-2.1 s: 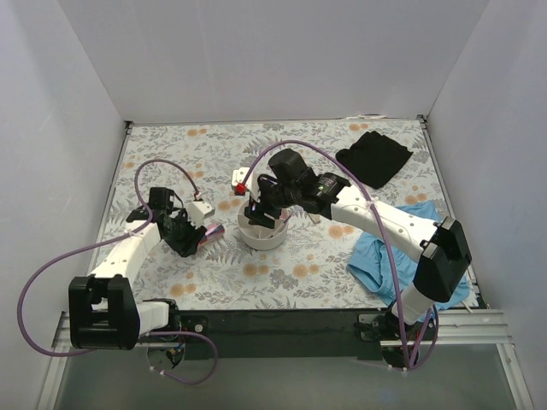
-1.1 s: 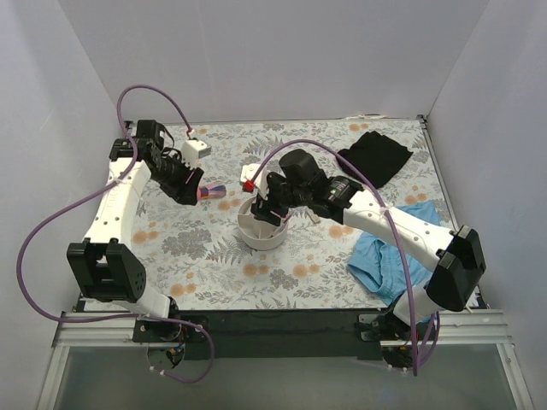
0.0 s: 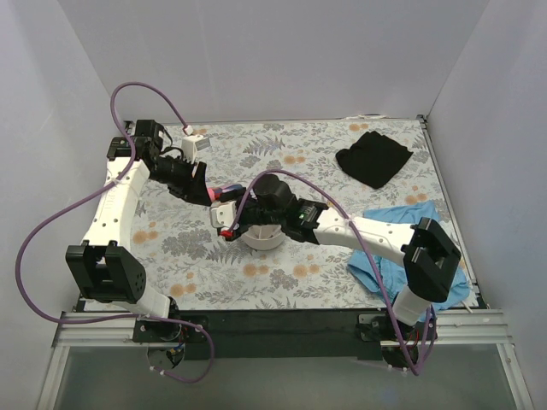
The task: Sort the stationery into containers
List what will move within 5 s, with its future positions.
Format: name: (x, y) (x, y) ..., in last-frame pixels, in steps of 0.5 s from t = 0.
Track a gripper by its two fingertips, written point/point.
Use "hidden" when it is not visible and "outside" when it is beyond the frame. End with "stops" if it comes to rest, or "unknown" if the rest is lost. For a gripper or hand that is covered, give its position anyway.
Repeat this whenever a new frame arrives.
pink-capped pen tube: (226, 192) (225, 191) hidden hidden hidden (266, 166) (265, 183) (262, 188) (259, 194) (258, 201) (259, 207)
robot's left gripper: (203, 199)/(211, 203) (203, 199)/(212, 203) (204, 199)/(212, 204) (203, 197)/(212, 202) (178, 166)/(202, 180) (168, 176)/(196, 181) (176, 191)/(201, 192) (174, 190)/(200, 193) (177, 193)/(202, 196) (178, 196)/(203, 199) (178, 198)/(203, 200)
robot's right gripper: (219, 220)/(216, 198) (211, 206)/(211, 184) (208, 204)/(208, 188) (208, 203)/(208, 187) (234, 182)/(240, 168) (256, 154)/(268, 148) (258, 187)/(268, 175) (254, 182)/(264, 171) (251, 190)/(261, 179) (249, 201)/(258, 190) (249, 202)/(258, 191)

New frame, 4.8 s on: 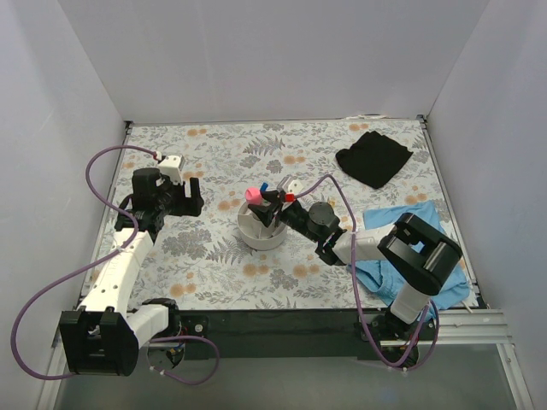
pink-capped pen tube: (257, 204) (262, 211) (262, 212) (262, 211) (260, 197) (256, 186) stops
white round organizer: (262, 225) (262, 225) (262, 225) (262, 225) (260, 211) (258, 200) stops
robot's left gripper: (178, 198)/(203, 201) (179, 197)/(205, 201) (208, 216)/(210, 216) (232, 242)/(233, 242) (240, 235)/(241, 235) (240, 225)/(242, 225) (212, 211)/(231, 214) (198, 213)/(218, 213) (197, 213)/(217, 213) (197, 215)/(217, 215) (197, 218)/(217, 218)
robot's right gripper: (249, 203)/(258, 192) (243, 195)/(261, 173) (265, 199)/(265, 199) (269, 248)/(269, 248) (267, 238)/(267, 238) (273, 218)/(273, 217) (313, 216)/(328, 205) (313, 207)/(322, 201) (305, 211)/(313, 205) (308, 214)/(315, 208) (308, 210)/(308, 210)

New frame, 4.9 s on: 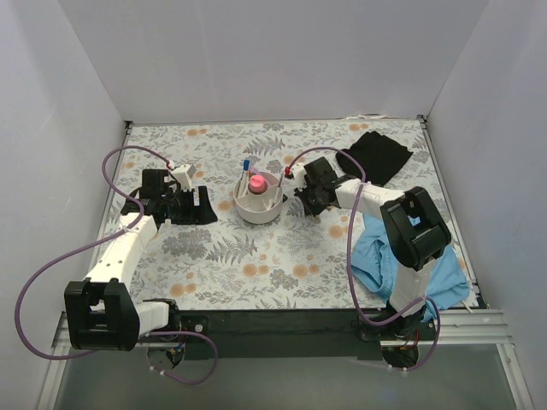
beige eraser: (313, 216) (294, 198) hidden hidden hidden hidden (244, 203) stops
robot's left gripper: (197, 218)/(217, 218) (195, 221)/(216, 221) (192, 222)/(213, 221) (188, 223)/(208, 221) (188, 224)/(209, 222) (189, 224)/(209, 222) (189, 221)/(210, 219) (192, 205)/(212, 206) (193, 196)/(212, 197) stops
robot's right gripper: (308, 211)/(308, 211) (288, 189)/(288, 189) (256, 207)/(256, 207) (244, 200)/(244, 200) (239, 197)/(239, 197) (237, 199)/(239, 194) (236, 192)/(240, 182) (315, 157)/(323, 152) (325, 192)/(330, 188) (322, 201)/(335, 192) (323, 209)/(335, 200)

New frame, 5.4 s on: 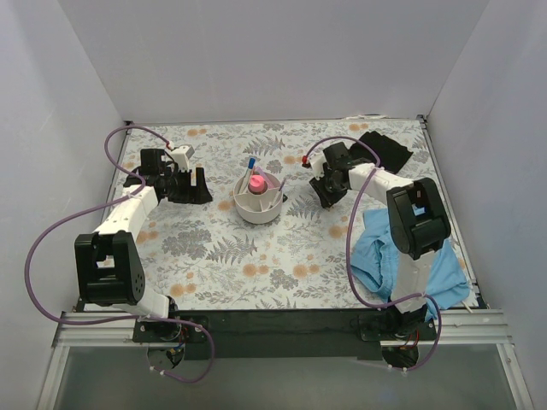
small yellow sharpener: (330, 203) hidden hidden hidden hidden hidden hidden (246, 204) stops
robot's left gripper: (193, 197)/(212, 198) (193, 200)/(212, 201) (190, 200)/(210, 200) (188, 209)/(208, 210) (186, 212)/(207, 214) (187, 214)/(207, 215) (187, 214)/(208, 215) (187, 214)/(208, 215) (192, 213)/(211, 213) (199, 209)/(210, 207) (195, 212)/(207, 210)
robot's right gripper: (325, 205)/(330, 200) (318, 194)/(322, 190) (263, 195)/(265, 188) (238, 204)/(239, 198) (234, 208)/(234, 201) (235, 204)/(234, 197) (237, 207)/(235, 189) (236, 205)/(235, 184) (271, 158)/(284, 143) (300, 180)/(300, 180) (283, 187)/(283, 187)

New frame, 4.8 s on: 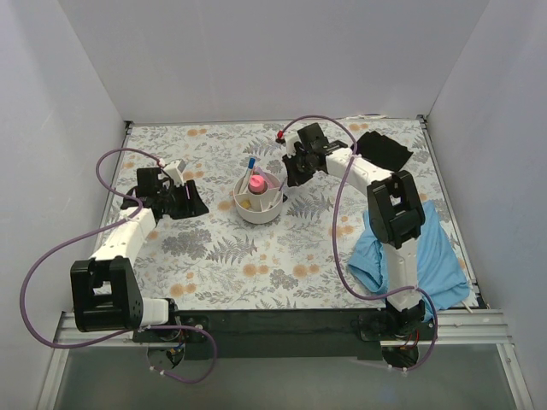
pink-capped pen tube: (257, 186) (249, 189) stops
white round organizer: (258, 199) (251, 202) stops
beige eraser: (244, 203) (237, 206) (233, 209) (243, 214) (257, 209) (261, 201) (261, 197) stops
small yellow sharpener: (246, 204) (238, 208) (236, 210) (246, 213) (258, 209) (260, 203) hidden hidden hidden hidden hidden
pink and black highlighter: (276, 191) (276, 191) (276, 191) (276, 191) (276, 191) (276, 191) (277, 191) (288, 174) (276, 172) (260, 170) (241, 168)
robot's left gripper: (196, 211)/(208, 209) (194, 211)/(206, 210) (190, 212)/(208, 209) (189, 212)/(207, 209) (189, 212)/(207, 209) (189, 212)/(207, 209) (188, 212)/(206, 209) (191, 211)/(208, 207) (193, 190)/(210, 187) (207, 162)/(217, 161) (218, 166)/(224, 165)
robot's right gripper: (289, 184)/(289, 184) (273, 191)/(273, 191) (270, 185)/(277, 180) (273, 186)/(280, 180) (271, 186)/(278, 180) (268, 190)/(275, 184) (271, 190)/(276, 185) (282, 172)/(288, 168) (272, 163)/(277, 158) (245, 173)/(250, 166) (233, 167)/(238, 159)

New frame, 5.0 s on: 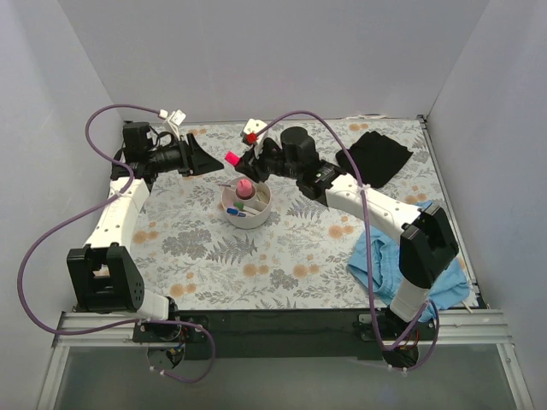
beige eraser: (261, 196) (261, 196) (261, 196) (261, 196) (261, 196) (259, 193) hidden hidden hidden (232, 202) (232, 205)
pink and black highlighter: (242, 167) (234, 172) (234, 175) (218, 160) (216, 188) (218, 193) (232, 201) (246, 209) (257, 199) (264, 188) (262, 185)
robot's left gripper: (217, 165)/(224, 165) (219, 166)/(225, 165) (221, 166)/(223, 166) (209, 153)/(212, 154) (209, 180)/(213, 181) (212, 184)/(216, 186) (221, 193)/(224, 195) (216, 188)/(231, 201) (206, 179)/(222, 186) (190, 201)/(212, 201) (168, 184)/(194, 181)
robot's right gripper: (235, 167)/(240, 159) (227, 172)/(230, 164) (226, 174)/(229, 166) (253, 180)/(260, 163) (271, 180)/(279, 167) (271, 181)/(279, 167) (271, 181)/(280, 167) (271, 182)/(279, 169) (270, 189)/(270, 189) (303, 182)/(325, 169) (337, 154)/(365, 149)

